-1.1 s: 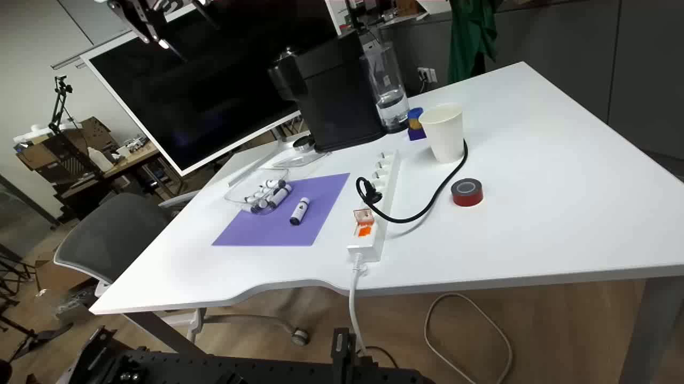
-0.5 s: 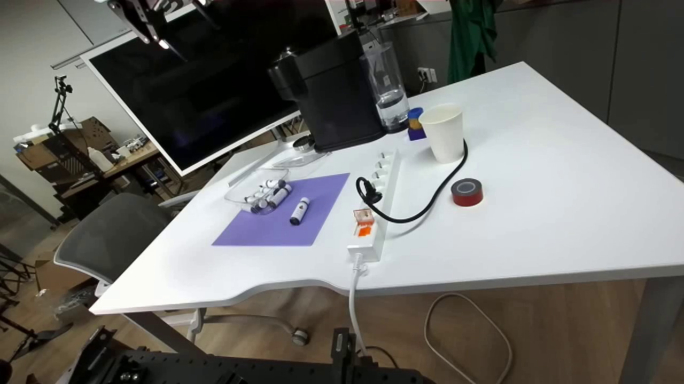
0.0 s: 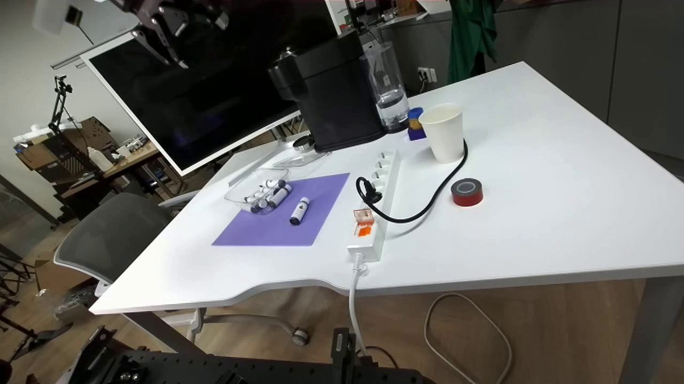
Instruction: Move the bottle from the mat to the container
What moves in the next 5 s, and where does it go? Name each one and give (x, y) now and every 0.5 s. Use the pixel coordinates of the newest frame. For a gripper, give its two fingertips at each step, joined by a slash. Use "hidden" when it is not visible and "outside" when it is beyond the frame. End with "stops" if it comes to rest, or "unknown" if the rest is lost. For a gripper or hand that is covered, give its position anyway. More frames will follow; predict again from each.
small white bottle with dark cap: (299, 211) (299, 211) (299, 211) (299, 211) (299, 211) (299, 211) (299, 211) (296, 209) (287, 191) (273, 168) (260, 168)
black two-finger gripper: (186, 67)/(224, 29) (233, 152)/(266, 133) (251, 181)/(284, 165) (266, 205)/(300, 193) (275, 222)/(308, 214) (282, 221)/(311, 218) (290, 213)/(313, 210) (294, 205)/(307, 204) (287, 184)/(297, 183) (272, 160)/(282, 160) (257, 159)/(267, 159)

